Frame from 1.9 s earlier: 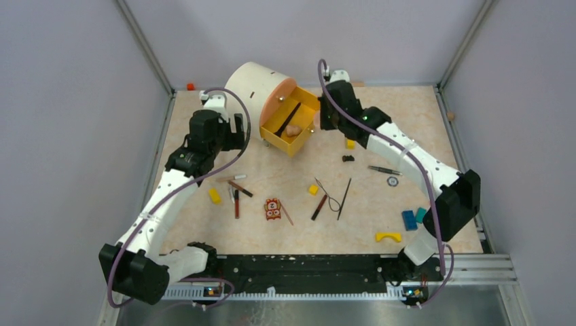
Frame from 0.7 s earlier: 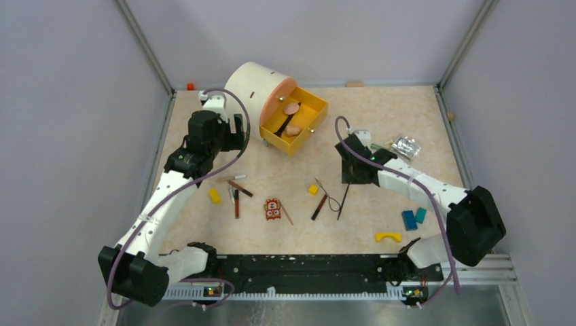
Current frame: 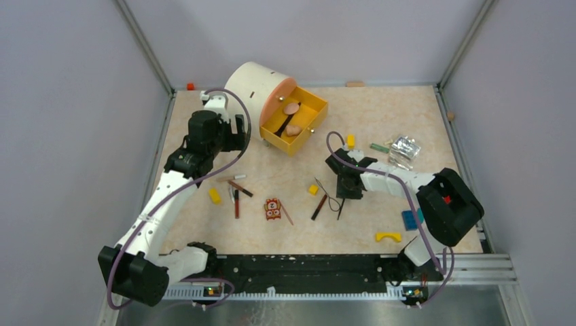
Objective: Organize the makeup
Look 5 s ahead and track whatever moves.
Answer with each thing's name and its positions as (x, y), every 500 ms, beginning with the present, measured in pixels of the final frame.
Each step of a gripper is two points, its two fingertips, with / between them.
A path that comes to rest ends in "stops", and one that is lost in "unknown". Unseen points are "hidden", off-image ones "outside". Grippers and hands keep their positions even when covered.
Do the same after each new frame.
thin black makeup brush: (344, 199) (343, 199) (346, 174) (313, 121) (282, 113) (279, 114) stops
black wire loop tool: (328, 195) (328, 195) (328, 195) (328, 195) (328, 195) (328, 195) (328, 195) (327, 195) (327, 195) (335, 193) (344, 191)
robot's right gripper: (343, 196)/(351, 197) (344, 193)/(345, 193) (347, 164)/(347, 164) (309, 93)/(309, 93) (295, 100)/(301, 102) (337, 129)/(344, 130) (328, 189)/(341, 186) (328, 205)/(343, 201) (330, 202)/(339, 200) (336, 199)/(339, 198) (345, 199)/(348, 198)

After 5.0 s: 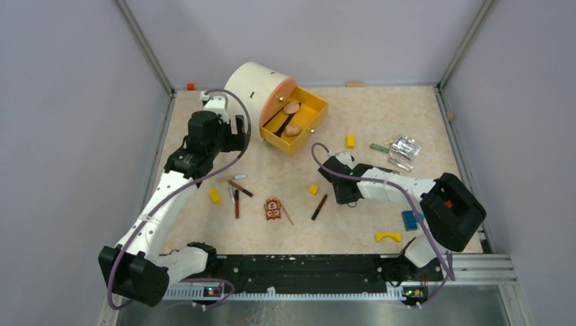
robot's left gripper: (219, 134)/(245, 135) (219, 134)/(245, 135) (255, 141)/(279, 148) (292, 159)/(314, 167) (302, 167)/(324, 177) (303, 166)/(325, 175) (303, 168)/(325, 178) stops
robot's right gripper: (345, 199)/(348, 198) (342, 197)/(360, 194) (345, 199)/(357, 198) (347, 199)/(351, 198) (348, 197)/(362, 197) (351, 202)/(369, 203) (351, 200)/(363, 201) (353, 198)/(358, 199) stops

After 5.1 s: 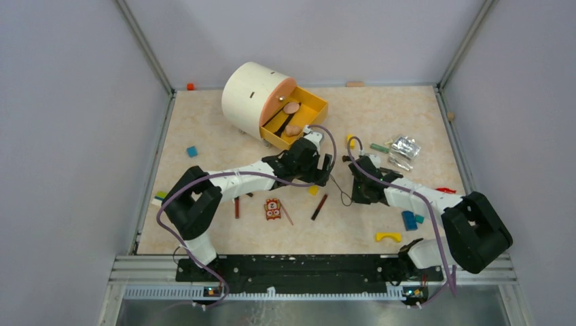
robot's left gripper: (306, 170)/(328, 177) (304, 170)/(325, 178) (290, 145)/(315, 157) (277, 143)/(302, 154) (267, 138)/(294, 150) (255, 137)/(283, 149) (248, 141)/(275, 151) (248, 138)/(276, 148) (242, 133)/(271, 142) (222, 122)/(250, 120) (200, 150)/(225, 141)
robot's right gripper: (356, 199)/(357, 199) (369, 192)/(371, 192) (373, 161)/(381, 163) (363, 156)/(372, 157) (370, 157)/(379, 160) (354, 166)/(375, 172) (360, 164)/(383, 171) (368, 159)/(390, 168) (362, 163)/(381, 169) (345, 161)/(366, 166) (354, 151)/(377, 160)

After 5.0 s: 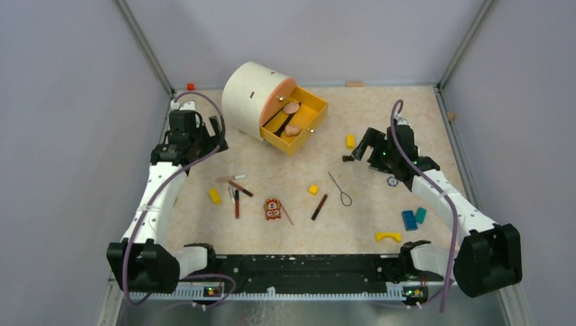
thin pink makeup pencil: (286, 213) (286, 213) (286, 213) (286, 213) (286, 213) (286, 213) (285, 212) (287, 210) (298, 202) (309, 156) (304, 114)
robot's left gripper: (201, 151)/(225, 143) (211, 151)/(236, 147) (228, 156)/(252, 155) (245, 172)/(269, 173) (211, 160)/(236, 154) (206, 159)/(232, 154) (201, 158)/(227, 152) (200, 158)/(225, 152) stops
robot's right gripper: (355, 152)/(377, 161) (361, 147)/(382, 161) (378, 151)/(401, 166) (335, 182)/(355, 183) (282, 204)/(294, 199) (287, 209)/(295, 205) (284, 213)/(291, 209) (287, 210)/(288, 209) (296, 200)/(297, 200) (309, 149)/(310, 149) (299, 112)/(299, 113)

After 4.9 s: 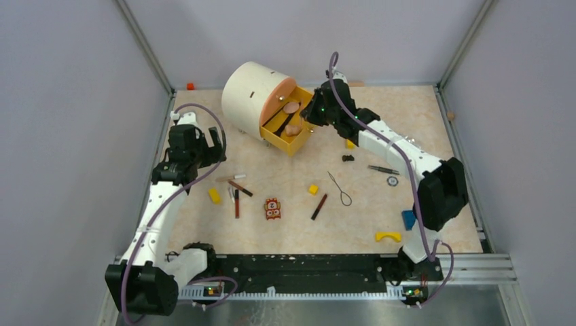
black wire loop tool: (340, 189) (340, 189) (340, 189) (340, 189) (340, 189) (340, 189) (340, 189) (336, 194) (328, 201) (331, 211) (342, 218)
thin pink makeup pencil: (306, 115) (288, 109) (280, 119) stops
robot's left gripper: (196, 157)/(222, 151) (196, 157)/(222, 151) (203, 157)/(228, 151) (226, 161)/(251, 156) (234, 163)/(259, 158) (229, 157)/(254, 153) (241, 160)/(265, 159) (259, 167)/(283, 171) (273, 177)/(295, 183) (292, 186)/(312, 195) (313, 191)/(330, 199)
robot's right gripper: (301, 114)/(302, 114) (294, 104)/(302, 107) (336, 124)/(347, 126) (346, 169)/(358, 169) (349, 187)/(360, 187) (346, 195)/(353, 195) (347, 196)/(353, 196) (347, 199)/(351, 199) (337, 209)/(338, 209) (344, 223)/(345, 223) (360, 231)/(361, 231)

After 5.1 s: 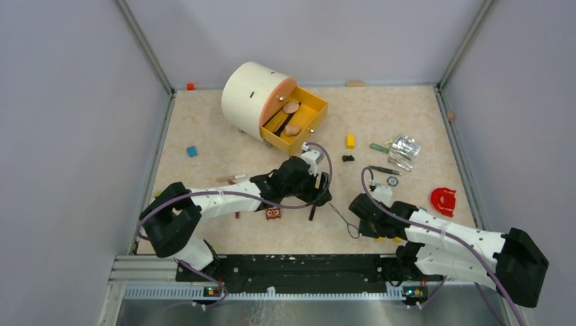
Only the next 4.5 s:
black wire loop tool: (345, 221) (345, 221) (345, 221) (345, 221) (344, 221) (344, 221) (343, 221) (344, 221) (349, 220) (359, 220)
robot's left gripper: (315, 190)/(332, 198) (317, 192)/(333, 200) (290, 178)/(310, 183) (263, 172)/(286, 173) (265, 175)/(288, 175) (267, 176)/(289, 176) (267, 176)/(290, 176) (278, 183)/(300, 186) (287, 182)/(309, 187) (287, 182)/(309, 187)
robot's right gripper: (363, 229)/(363, 229) (356, 224)/(360, 225) (343, 218)/(356, 218) (345, 223)/(357, 221) (343, 225)/(358, 224) (345, 228)/(358, 228) (348, 229)/(354, 229) (349, 228)/(353, 228) stops

